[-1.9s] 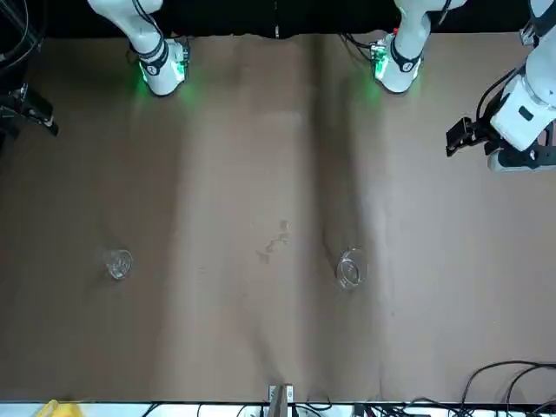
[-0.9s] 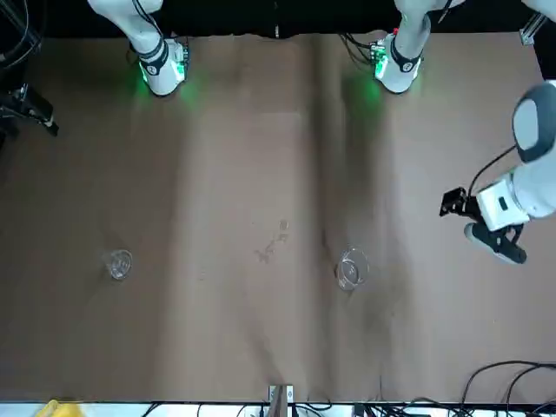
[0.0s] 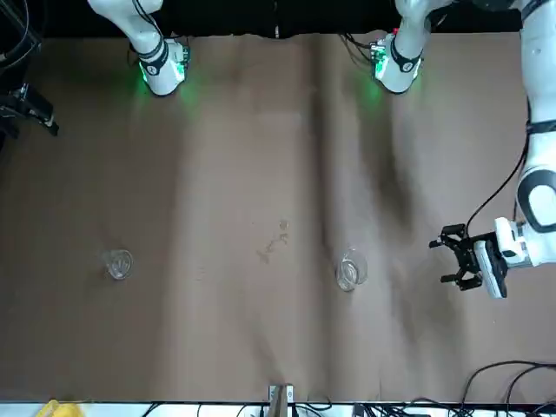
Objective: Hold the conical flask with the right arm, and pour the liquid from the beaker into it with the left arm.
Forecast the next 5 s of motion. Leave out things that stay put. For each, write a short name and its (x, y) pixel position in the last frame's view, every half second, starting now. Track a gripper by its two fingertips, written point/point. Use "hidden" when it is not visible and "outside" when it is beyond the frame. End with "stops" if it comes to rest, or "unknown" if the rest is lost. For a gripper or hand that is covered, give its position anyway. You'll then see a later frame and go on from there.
glass beaker: (352, 269) (352, 269) (352, 269) (352, 269) (352, 270) (349, 276) (349, 276) (348, 275) (345, 275) (343, 276) (345, 280)
left gripper: (56, 134)/(17, 136) (56, 134)/(17, 136) (58, 134)/(19, 136) (61, 136)/(21, 137) (63, 136)/(23, 137) (63, 137)/(23, 139) (80, 147)/(41, 152) (90, 168)/(53, 182) (88, 195)/(57, 221) (85, 211)/(63, 245) (84, 225)/(68, 262)
right gripper: (429, 245)/(440, 280) (412, 257)/(421, 294) (394, 254)/(400, 290) (376, 251)/(381, 286) (365, 252)/(369, 288) (357, 260)/(362, 296) (352, 257)/(356, 295) (348, 255)/(351, 295) (344, 255)/(347, 295) (342, 256)/(344, 297) (343, 259)/(345, 301)

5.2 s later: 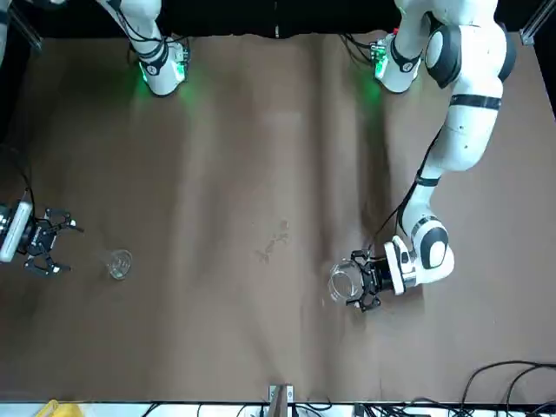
glass beaker: (346, 281) (338, 283) (329, 282) (319, 277) (310, 272) (301, 267) (294, 261) (288, 255) (282, 249) (275, 245) (268, 241)
glass conical flask: (116, 263) (116, 263) (116, 263) (117, 262) (117, 260) (117, 259) (129, 261) (146, 265) (163, 269) (195, 259) (228, 250)
left gripper: (83, 230)/(70, 268) (99, 232)/(87, 267) (109, 233)/(98, 266) (112, 235)/(103, 264) (113, 239)/(105, 262) (114, 243)/(108, 260) (125, 246)/(121, 262) (142, 250)/(139, 266) (159, 253)/(157, 270) (195, 245)/(192, 262) (231, 236)/(227, 253)
right gripper: (344, 261)/(346, 303) (338, 261)/(339, 306) (329, 259)/(331, 305) (321, 256)/(323, 301) (313, 252)/(315, 296) (305, 248)/(307, 291) (298, 243)/(300, 286) (293, 238)/(293, 280) (287, 233)/(287, 275) (280, 229)/(279, 270) (274, 226)/(272, 267)

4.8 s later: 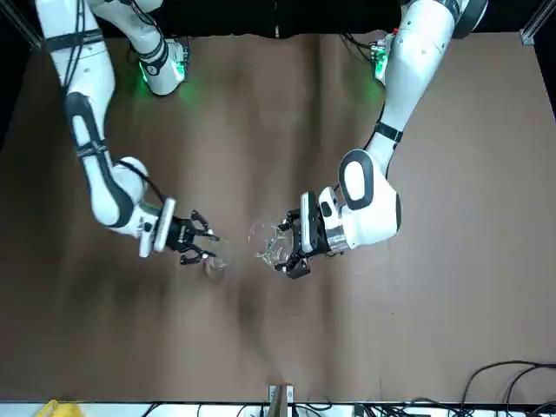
glass conical flask: (216, 252) (237, 248) (241, 248) (249, 243) (258, 239) (263, 239) (261, 246) stops
left gripper: (219, 239)/(215, 255) (240, 234)/(235, 251) (242, 233)/(238, 249) (251, 228)/(246, 245) (259, 224)/(254, 241) (265, 223)/(260, 240) (265, 229)/(261, 246) stops

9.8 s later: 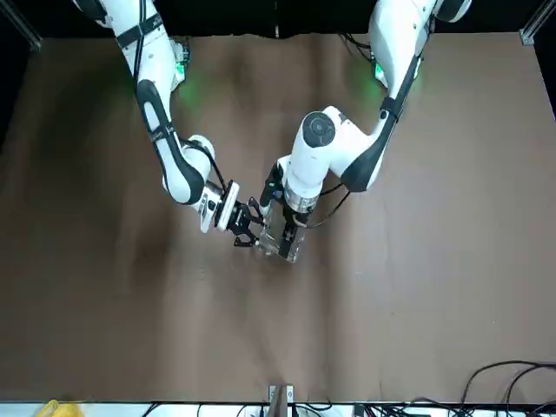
glass beaker: (283, 238) (283, 238) (283, 238) (286, 236) (289, 233) (293, 231) (312, 241) (336, 254) (354, 258) (359, 259) (362, 260)
glass conical flask: (267, 243) (267, 243) (267, 243) (266, 243) (266, 244) (265, 244) (244, 257) (219, 274) (199, 282) (188, 271) (164, 257)
left gripper: (272, 228)/(268, 244) (272, 228)/(268, 244) (272, 228)/(268, 244) (271, 228)/(267, 245) (271, 229)/(267, 245) (270, 229)/(266, 246) (249, 244)/(243, 259) (223, 262)/(215, 276) (199, 268)/(192, 282) (185, 257)/(179, 271) (160, 245)/(155, 260)
right gripper: (282, 222)/(282, 256) (282, 222)/(282, 256) (282, 222)/(282, 256) (286, 220)/(286, 256) (292, 216)/(291, 255) (298, 212)/(295, 255) (316, 222)/(314, 265) (338, 235)/(336, 277) (355, 240)/(353, 280) (359, 242)/(359, 279) (363, 243)/(364, 280)

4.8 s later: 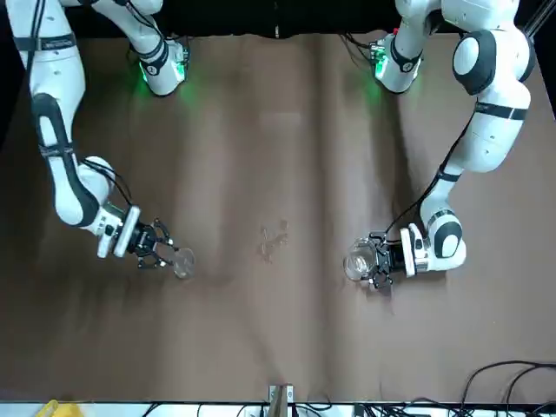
glass conical flask: (182, 262) (139, 250) (123, 241) stops
left gripper: (178, 249)/(173, 264) (134, 238)/(131, 253) (119, 228)/(116, 242) (119, 223)/(113, 246) (114, 218)/(106, 250) (100, 217)/(90, 252) (94, 215)/(82, 252) (93, 212)/(79, 250) (109, 212)/(89, 241) (98, 195)/(70, 215) (88, 178)/(54, 190)
right gripper: (361, 242)/(361, 279) (366, 245)/(368, 283) (380, 253)/(384, 288) (399, 247)/(408, 281) (415, 241)/(430, 272) (421, 229)/(447, 250) (433, 196)/(464, 210) (444, 169)/(481, 175) (445, 168)/(485, 170) (446, 163)/(486, 164) (447, 160)/(487, 160)

